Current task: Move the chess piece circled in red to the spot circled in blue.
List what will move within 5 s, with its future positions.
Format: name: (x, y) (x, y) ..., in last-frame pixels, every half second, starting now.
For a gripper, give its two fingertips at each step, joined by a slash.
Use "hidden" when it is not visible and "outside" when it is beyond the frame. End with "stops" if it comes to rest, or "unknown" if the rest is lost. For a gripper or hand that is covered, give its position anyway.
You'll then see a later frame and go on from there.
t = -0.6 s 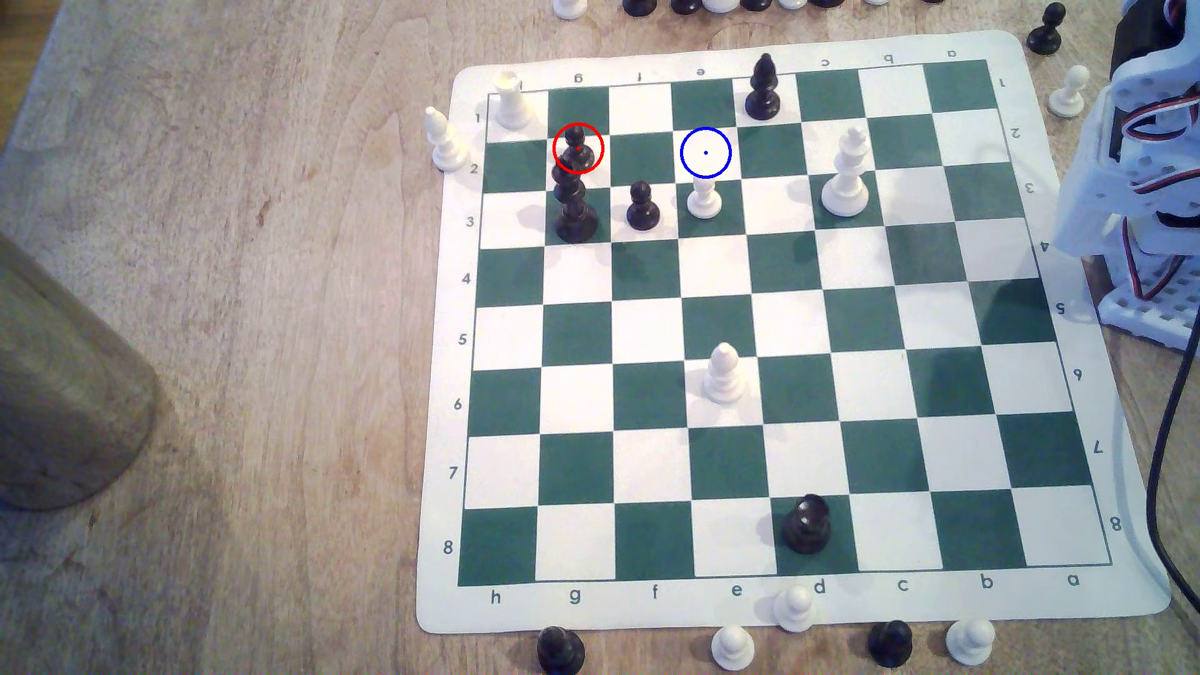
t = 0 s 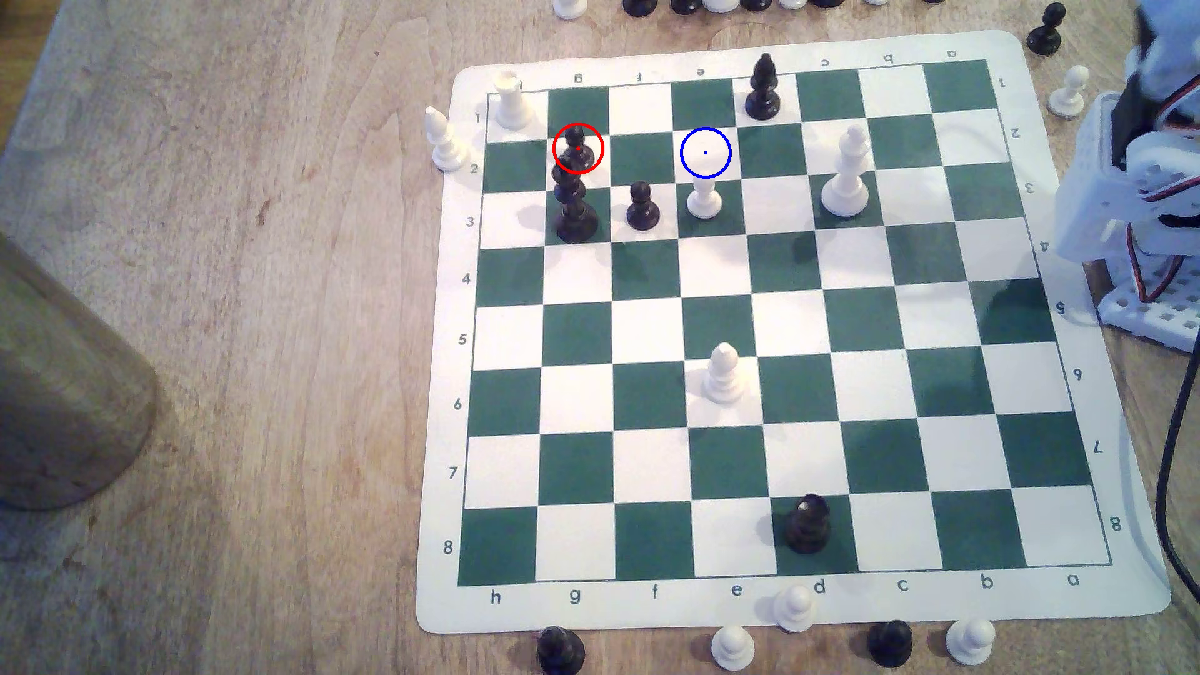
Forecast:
black pawn: (576, 148) (576, 148) (576, 148) (576, 148) (576, 148) (576, 148) (576, 148) (574, 130) (571, 86) (662, 90) (703, 131)
gripper: outside outside (690, 38)/(690, 38) (616, 101)/(618, 97) (591, 144)/(597, 134) (573, 144)/(583, 129) (561, 152)/(571, 137) (551, 154)/(554, 150) (541, 97)/(544, 93) (635, 101)/(637, 97) (673, 138)/(675, 134)

